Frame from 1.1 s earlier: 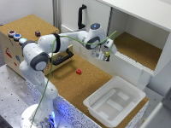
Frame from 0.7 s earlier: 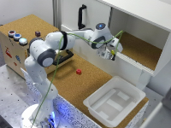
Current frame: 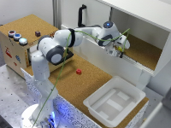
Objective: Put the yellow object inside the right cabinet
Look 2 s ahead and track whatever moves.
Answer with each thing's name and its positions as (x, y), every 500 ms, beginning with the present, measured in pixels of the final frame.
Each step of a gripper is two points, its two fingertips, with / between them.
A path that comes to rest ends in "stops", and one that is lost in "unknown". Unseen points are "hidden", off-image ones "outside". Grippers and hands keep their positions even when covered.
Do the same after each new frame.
gripper: (122, 47)/(119, 46) (123, 48)/(119, 47) (123, 45)/(114, 43) (115, 43)/(105, 41) (101, 44)/(92, 42)

